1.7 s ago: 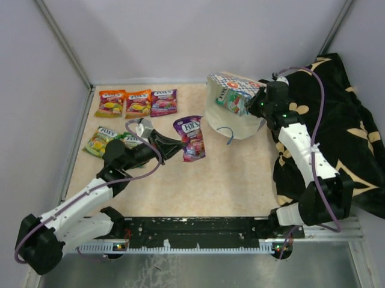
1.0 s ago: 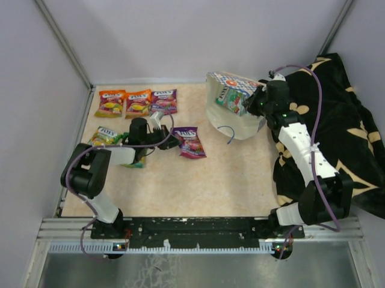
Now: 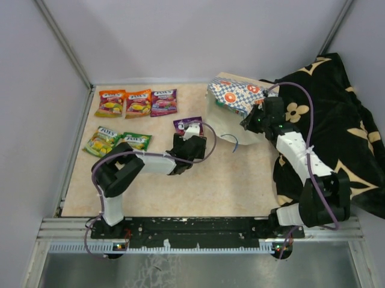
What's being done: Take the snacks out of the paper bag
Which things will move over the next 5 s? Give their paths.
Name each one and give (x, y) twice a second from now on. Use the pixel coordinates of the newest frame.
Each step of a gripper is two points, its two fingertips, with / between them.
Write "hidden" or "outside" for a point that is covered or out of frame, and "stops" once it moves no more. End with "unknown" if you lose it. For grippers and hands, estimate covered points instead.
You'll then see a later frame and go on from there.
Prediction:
checkered paper bag: (241, 109) (242, 107) (242, 106) (252, 117) (256, 119) (260, 122) (258, 117) (254, 113) (250, 112) stops
purple Fox's candy packet: (189, 132) (194, 120) (199, 108) (203, 107) stops
purple Fox's candy packet: (164, 103) (165, 100) (166, 97) (166, 97) (166, 97) (166, 98) (161, 110) (159, 119) (160, 118) (163, 113) (166, 107)
teal Fox's candy packet: (232, 101) (240, 102) (248, 103) (248, 110) (250, 112) stops
robot's left gripper: (181, 145)/(198, 147) (181, 127)/(197, 128) (190, 118)/(206, 120) (193, 113)/(209, 113) (171, 92)/(188, 94) (164, 101)/(180, 103) (156, 117)/(171, 124) (150, 117)/(166, 125) (157, 123)/(170, 127) (164, 110)/(177, 113) (163, 108)/(179, 112)
robot's right gripper: (242, 123)/(242, 123) (248, 122)/(249, 122) (267, 104)/(267, 104) (283, 92)/(284, 93) (287, 82)/(287, 82) (282, 77)/(283, 77) (279, 81)/(279, 81) (273, 83)/(274, 83) (272, 87)/(272, 87) stops

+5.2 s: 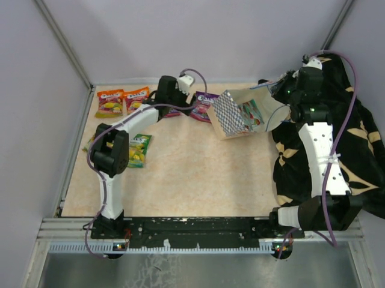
checkered paper bag: (249, 112) (254, 115) (257, 117) (257, 116) (257, 116) (257, 116) (257, 117) (259, 119) (261, 121) (263, 122) (263, 123)
teal Fox's candy packet: (250, 115) (250, 114) (251, 114) (251, 114) (251, 114) (251, 114) (251, 115) (251, 117) (251, 120) (250, 123) (250, 125)
robot's left gripper: (179, 98)/(193, 108) (196, 101)/(205, 114) (199, 106)/(207, 118) (194, 105)/(206, 113) (190, 101)/(203, 109) (200, 74)/(215, 88) (253, 74)/(261, 97) (269, 91)/(272, 113) (265, 102)/(265, 102) stops
robot's right gripper: (273, 88)/(273, 88) (280, 81)/(280, 81) (281, 85)/(282, 86) (281, 88)/(282, 88) (281, 90)/(282, 90) (282, 90)/(282, 90) (280, 94)/(280, 94) (277, 99)/(278, 99) (278, 105)/(279, 105) (281, 119)/(296, 131) (283, 136)/(289, 147)

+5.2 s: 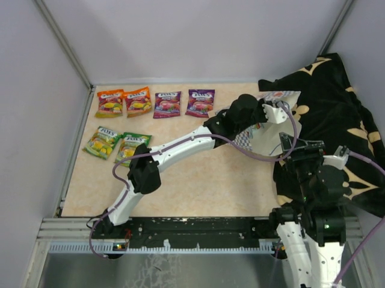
checkered paper bag: (263, 123) (263, 125) (263, 132) (261, 138) (258, 135) (267, 146) (267, 150) (265, 142) (263, 139) (261, 137) (264, 142)
teal Fox's candy packet: (250, 125) (249, 127) (248, 129) hidden hidden hidden hidden (257, 151) (256, 144) (252, 138) hidden
robot's left gripper: (264, 102)/(264, 102) (260, 100)/(260, 100) (264, 102)/(264, 102) (273, 112)/(273, 112) (271, 115)/(271, 115) (276, 118)/(276, 118) (274, 108)/(274, 108) (266, 104)/(266, 104) (264, 98)/(264, 98) (260, 94)/(260, 94) (264, 100)/(264, 100)
robot's right gripper: (283, 132)/(284, 142) (268, 133)/(267, 142) (262, 122)/(262, 132) (255, 130)/(256, 146) (244, 124)/(247, 143) (245, 133)/(247, 152) (254, 137)/(262, 155) (259, 137)/(268, 154) (249, 139)/(256, 154) (236, 142)/(244, 156) (233, 137)/(239, 154)

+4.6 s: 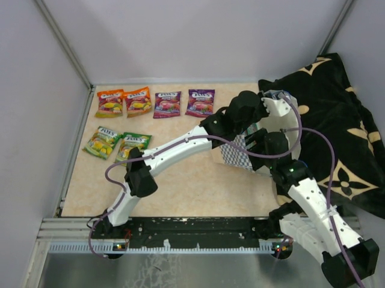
checkered paper bag: (260, 136) (266, 144) (267, 146) (266, 144) (266, 144) (266, 146) (262, 140) (261, 138) (261, 143) (262, 142) (261, 139)
robot's left gripper: (261, 95)/(261, 95) (266, 102)/(266, 102) (269, 107)/(269, 107) (261, 103)/(261, 103) (262, 103)/(262, 103) (265, 107)/(265, 107) (259, 101)/(259, 101) (249, 95)/(249, 95) (265, 108)/(265, 108) (263, 107)/(263, 107) (254, 97)/(254, 97)
robot's right gripper: (236, 141)/(243, 155) (232, 137)/(239, 154) (228, 141)/(232, 151) (240, 140)/(241, 141) (230, 146)/(241, 162) (222, 145)/(228, 153) (236, 143)/(236, 143) (231, 144)/(246, 157) (222, 143)/(235, 156) (229, 144)/(229, 144) (246, 147)/(246, 147)

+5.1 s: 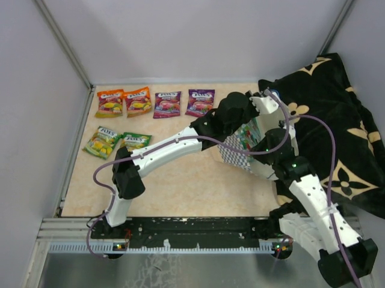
checkered paper bag: (260, 138) (259, 134) (259, 136) (261, 136) (255, 136) (248, 127) (250, 124) (245, 124) (241, 126) (256, 124) (251, 125)
teal Fox's candy packet: (248, 135) (245, 137) hidden hidden (255, 127) (261, 132) (231, 165) (202, 178) (197, 172) (196, 168) (195, 168)
teal Fox's candy packet: hidden hidden hidden hidden hidden (238, 123) (242, 126) (236, 125) (236, 116) (249, 135) (240, 128)
robot's left gripper: (251, 95)/(251, 95) (249, 98)/(249, 98) (255, 101)/(255, 101) (254, 101)/(254, 101) (248, 93)/(248, 93) (243, 85)/(243, 85) (244, 86)/(244, 86) stops
robot's right gripper: (252, 149)/(252, 149) (234, 141)/(252, 150) (224, 139)/(242, 147) (231, 140)/(231, 140) (251, 138)/(251, 138) (262, 131)/(263, 131) (235, 168)/(236, 168) (207, 183)/(207, 183) (197, 171)/(203, 171) (205, 165)/(223, 153) (224, 145)/(246, 138)

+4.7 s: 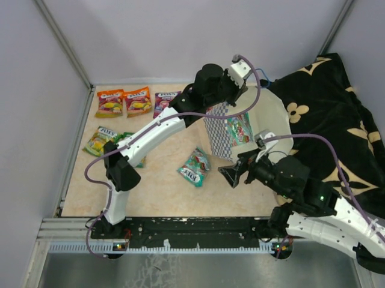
checkered paper bag: (249, 125) (253, 124) (257, 124) (259, 123) (262, 122) (263, 123) (255, 131) (265, 143) (266, 145) (261, 130) (253, 112)
teal Fox's candy packet: (239, 129) (241, 128) (245, 130) hidden hidden (251, 136) (243, 140) (244, 141) hidden (253, 134) (250, 139)
robot's left gripper: (246, 88)/(246, 88) (245, 89)/(245, 89) (249, 92)/(249, 92) (253, 95)/(253, 95) (256, 99)/(256, 99) (252, 93)/(252, 93) (252, 92)/(252, 92) (267, 116)/(267, 116) (268, 116)/(268, 116) (258, 92)/(258, 92) (242, 74)/(242, 74)
robot's right gripper: (219, 166)/(237, 154) (250, 124)/(269, 130) (240, 124)/(260, 130) (232, 129)/(250, 134) (234, 128)/(236, 129) (242, 117)/(242, 117) (229, 138)/(245, 145) (232, 137)/(249, 148) (241, 142)/(242, 142) (244, 143)/(245, 143) (260, 135)/(262, 135)

